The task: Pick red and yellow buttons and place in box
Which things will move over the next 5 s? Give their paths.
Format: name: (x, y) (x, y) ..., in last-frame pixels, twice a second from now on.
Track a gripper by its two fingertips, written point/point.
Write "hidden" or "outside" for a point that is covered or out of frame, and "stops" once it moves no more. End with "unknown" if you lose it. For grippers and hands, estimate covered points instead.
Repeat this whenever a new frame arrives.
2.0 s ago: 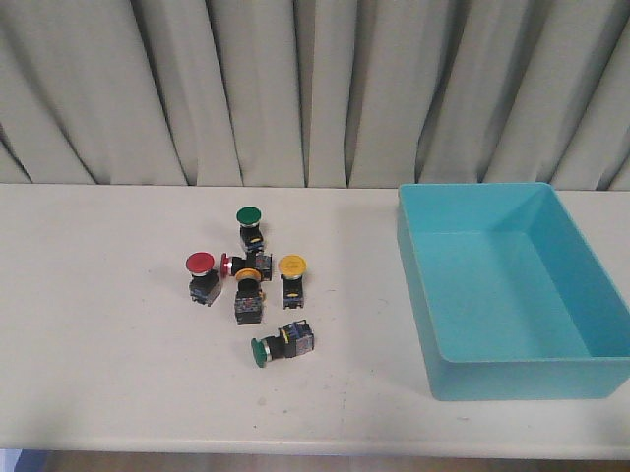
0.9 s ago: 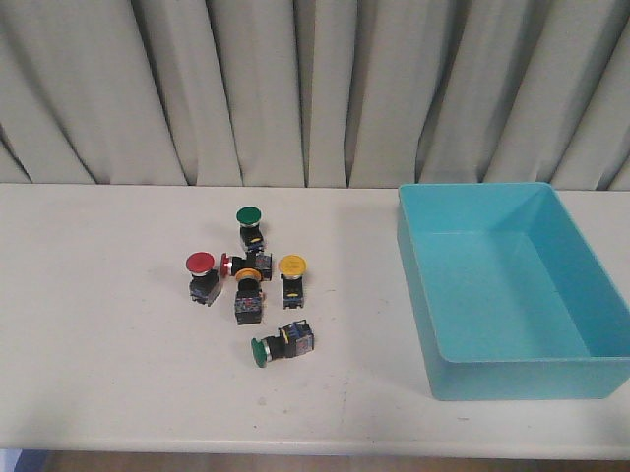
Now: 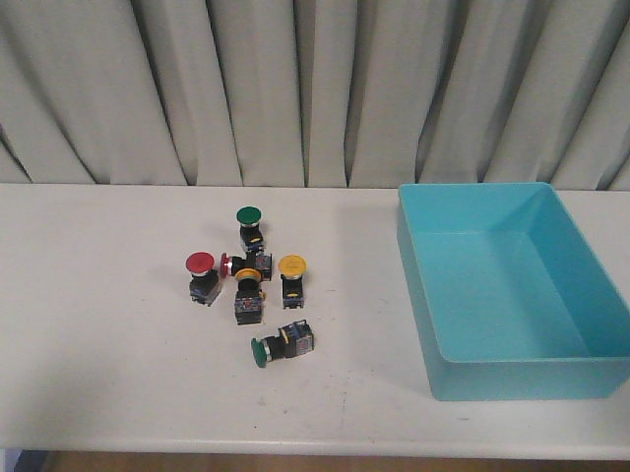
red mushroom push button: (203, 278) (203, 278) (203, 278) (203, 278) (203, 278) (206, 263) (211, 238) (275, 154) (374, 143) (435, 132) (454, 111)
robot's left gripper: outside outside/(4, 190) (136, 150)/(172, 144) (194, 248)/(224, 249) (195, 268)/(226, 272) (199, 275)/(215, 278) (197, 239)/(213, 242) (229, 119)/(240, 120) (339, 140)/(352, 146) (396, 115)/(410, 116) (397, 98)/(412, 96)
robot's right gripper: outside outside outside outside outside outside (553, 194)/(607, 184) (455, 158)/(474, 104) (472, 110)/(486, 49) (472, 110)/(485, 54) (450, 157)/(460, 104)

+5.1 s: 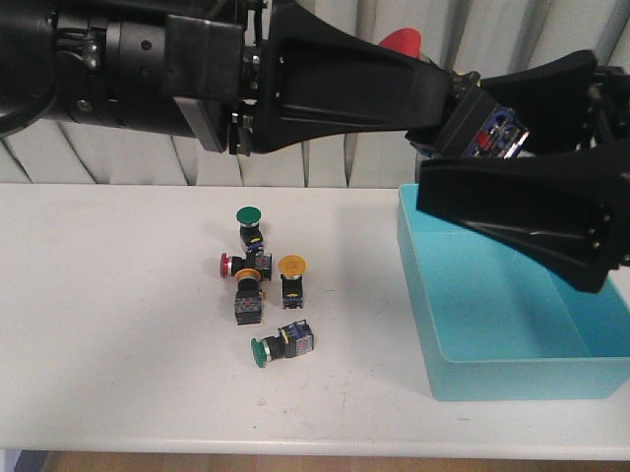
red mushroom push button: (456, 106) (449, 113) (440, 86) (519, 29) (453, 223) (463, 273) (475, 293) (469, 298) stops
robot's left gripper: (397, 97)/(412, 95) (394, 106)/(409, 106) (358, 118)/(382, 127) (302, 140)/(332, 166) (228, 171)/(248, 190) (224, 177)/(238, 191) (224, 177)/(238, 190) (221, 188)/(234, 201) (232, 207)/(244, 220) (247, 155)/(273, 167) (290, 179)/(316, 186)
robot's right gripper: (435, 173)/(442, 118) (421, 173)/(428, 134) (426, 132)/(444, 100) (501, 64)/(537, 50) (442, 235)/(467, 231) (453, 284)/(477, 284) (465, 275)/(502, 276) (489, 104)/(526, 105) (532, 152)/(566, 121) (585, 203)/(627, 163) (590, 206)/outside

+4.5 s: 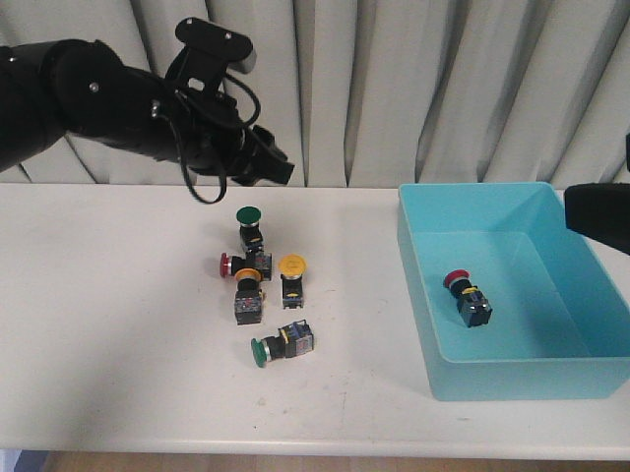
yellow mushroom push button: (292, 281) (292, 281) (292, 281) (292, 280) (292, 272) (292, 264) (321, 235) (358, 200) (390, 167) (398, 155) (409, 141)
robot's left gripper: (248, 155)/(273, 166) (290, 180)/(317, 188) (286, 231)/(311, 238) (282, 261)/(306, 269) (282, 270)/(304, 277) (277, 270)/(295, 276) (323, 153)/(342, 154) (325, 112)/(344, 108) (346, 146)/(363, 139) (357, 131)/(373, 120) (363, 121)/(379, 107)
robot's right gripper: (585, 203)/(628, 163) (590, 206)/outside (590, 206)/outside (590, 206)/outside (590, 205)/outside (591, 204)/outside (513, 150)/(543, 104) (477, 152)/(493, 96) (476, 164)/(490, 110) (411, 200)/(422, 148) (413, 189)/(427, 139)

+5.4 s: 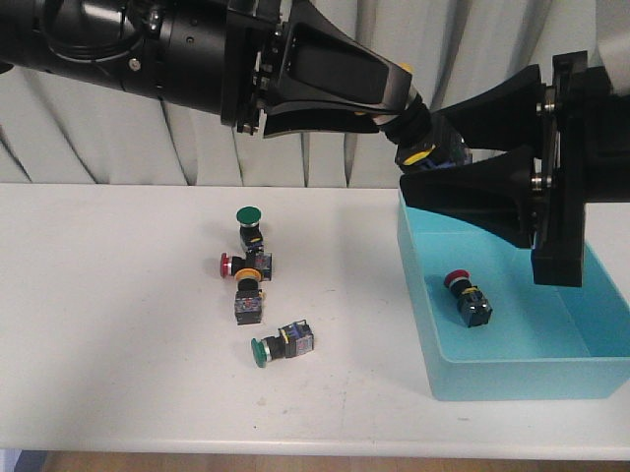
yellow mushroom push button: (418, 128) (413, 138) (450, 58) (508, 121) (496, 280) (497, 298) (505, 303) stops
robot's left gripper: (369, 112)/(384, 95) (362, 124)/(377, 112) (340, 146)/(364, 139) (298, 176)/(325, 184) (290, 181)/(314, 190) (284, 185)/(302, 193) (241, 200)/(245, 202) (188, 124)/(188, 125) (113, 233)/(113, 233) (86, 240)/(87, 240) (82, 279)/(82, 279)
robot's right gripper: (414, 185)/(428, 139) (416, 180)/(427, 146) (436, 102)/(459, 78) (500, 148)/(526, 141) (491, 293)/(512, 293) (485, 293)/(517, 294) (503, 182)/(522, 182) (521, 53)/(521, 53) (558, 298)/(558, 298) (553, 340)/(553, 340) (553, 340)/(553, 340)

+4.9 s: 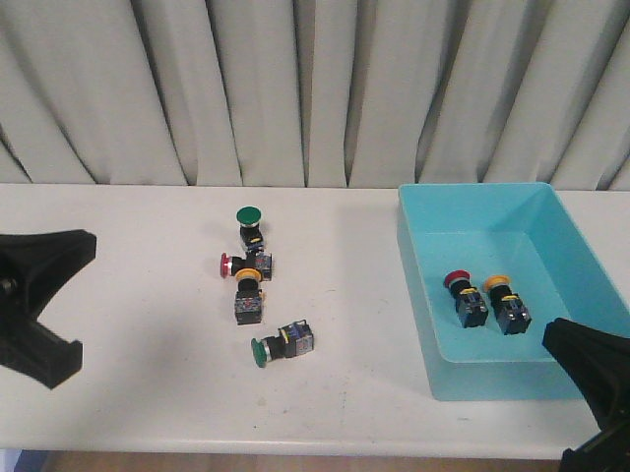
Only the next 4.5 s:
robot's left gripper: (87, 249)/(87, 249) (11, 377)/(11, 377) outside outside outside stops
robot's right gripper: (553, 340)/(553, 340) (553, 340)/(553, 340) (554, 339)/(554, 339) (554, 339)/(554, 339) (554, 339)/(554, 339) (554, 339)/(554, 339) (600, 365)/(600, 365) outside outside outside

